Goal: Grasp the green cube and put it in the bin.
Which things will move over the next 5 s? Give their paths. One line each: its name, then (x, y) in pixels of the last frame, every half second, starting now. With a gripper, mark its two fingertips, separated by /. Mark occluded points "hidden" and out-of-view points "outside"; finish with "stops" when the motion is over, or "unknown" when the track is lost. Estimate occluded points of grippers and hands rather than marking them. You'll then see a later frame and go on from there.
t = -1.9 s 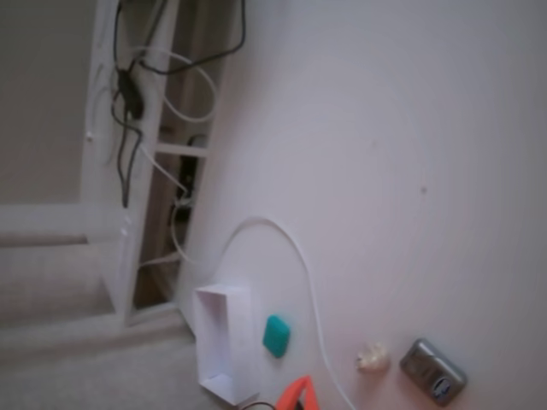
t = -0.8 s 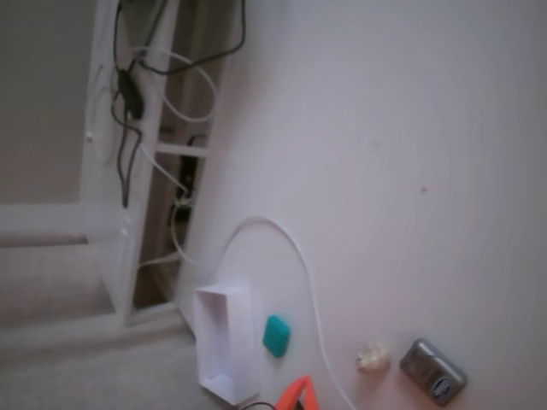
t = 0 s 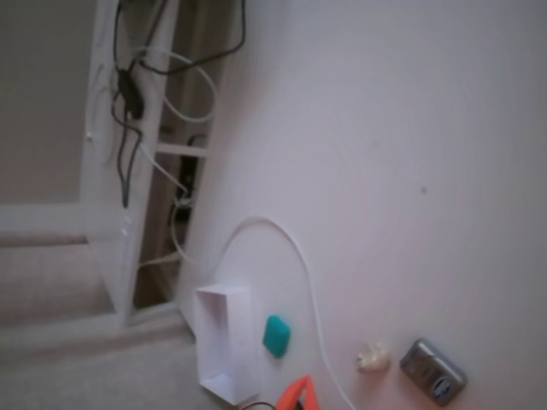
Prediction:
green cube: (276, 336) (276, 336) (276, 336) (276, 336) (276, 336) (279, 337) (280, 338) (283, 341) (289, 344) (285, 342) (276, 337)
orange gripper: (309, 378)/(305, 378) (277, 377)/(260, 375) (245, 376)/(214, 373) (240, 359)/(192, 347) (278, 342)/(237, 329) (294, 337)/(257, 325) (302, 338)/(267, 328) (307, 346)/(272, 336) (305, 349)/(277, 340) (298, 345)/(274, 338) (289, 340)/(265, 334)

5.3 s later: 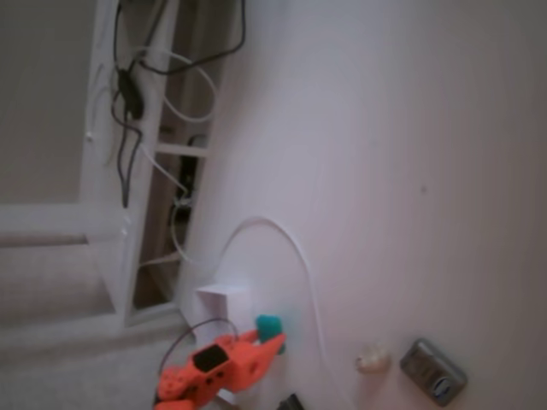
green cube: (271, 335) (222, 332) (191, 325) (220, 311) stops
orange gripper: (284, 337)/(260, 331) (236, 330)/(216, 331) (197, 325)/(178, 332) (194, 327)/(165, 340) (195, 347)/(150, 365) (221, 387)/(177, 401) (257, 390)/(228, 397) (294, 393)/(279, 394) (299, 388)/(289, 389) (303, 384)/(298, 384) (304, 383)/(300, 384)

